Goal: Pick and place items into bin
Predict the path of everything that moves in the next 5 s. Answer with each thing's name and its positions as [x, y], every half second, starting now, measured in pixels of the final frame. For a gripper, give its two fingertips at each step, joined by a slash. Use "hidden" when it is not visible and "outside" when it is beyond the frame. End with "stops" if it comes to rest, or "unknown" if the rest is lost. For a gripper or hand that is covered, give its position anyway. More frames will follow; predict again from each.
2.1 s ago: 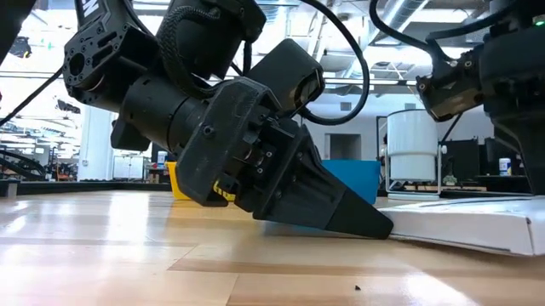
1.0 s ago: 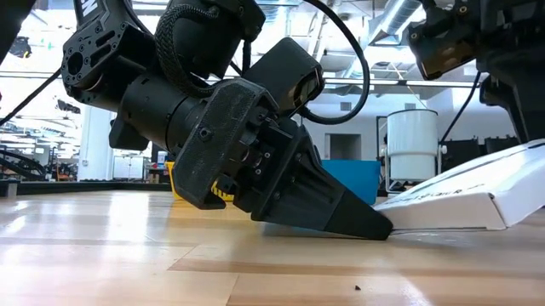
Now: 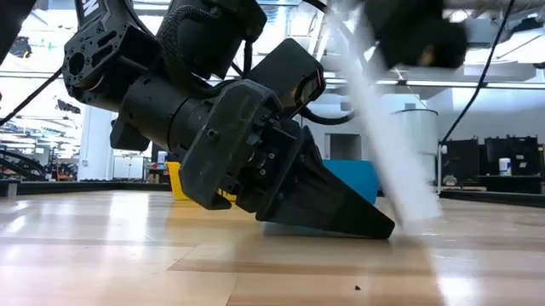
flat white cardboard box: [381, 119] [504, 229] [504, 229] [499, 231] [495, 235] [491, 236] [491, 237] [492, 237] [492, 238] [487, 237] [482, 235]
robot's right gripper: [384, 46]/[391, 73] [402, 66]/[406, 90] outside outside outside outside outside outside outside [526, 302]/[526, 268] [502, 293]/[519, 268]

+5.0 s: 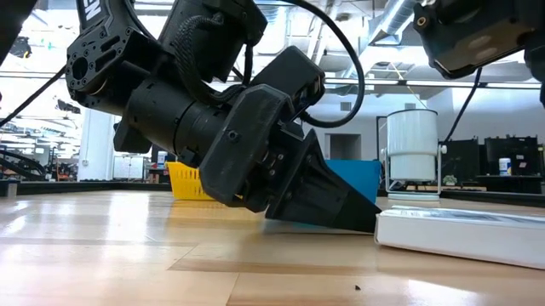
flat white cardboard box: [482, 235] [485, 231] [493, 219] [486, 198] [447, 139] [368, 126] [329, 141] [328, 152] [332, 162] [336, 169] [336, 169]
robot's left gripper: [369, 263]/[372, 270] [369, 264]/[373, 270] [368, 267]/[372, 272] [366, 267]/[371, 273] [361, 276]/[364, 283] [323, 257]/[320, 262] [317, 259]/[314, 264] [317, 258]/[314, 264] [294, 228]/[286, 232] [212, 23]/[208, 16] [136, 17]/[129, 7]
robot's right gripper: [502, 293]/[519, 268] [513, 288]/[516, 285] [525, 256]/[526, 255] outside [492, 141]/[492, 141] [381, 122]/[381, 122] [345, 140]/[345, 140] [331, 140]/[336, 133] [335, 77]/[341, 71] outside [409, 21]/[411, 27]

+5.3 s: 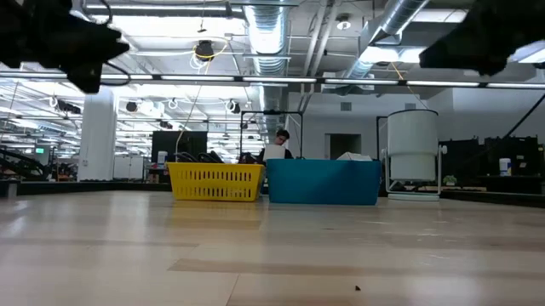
robot's left gripper: [128, 44]/[121, 35] [128, 74]/[123, 67] [127, 84]/[122, 77] [129, 88]/[126, 82] [129, 88]/[126, 83] [125, 75]/[120, 68] [129, 68]/[126, 61] [132, 72]/[130, 65] stops
robot's right gripper: [418, 56]/[419, 62] [453, 49]/[444, 60] outside/[474, 10] [470, 50]/[456, 60] [463, 55]/[450, 64] stops

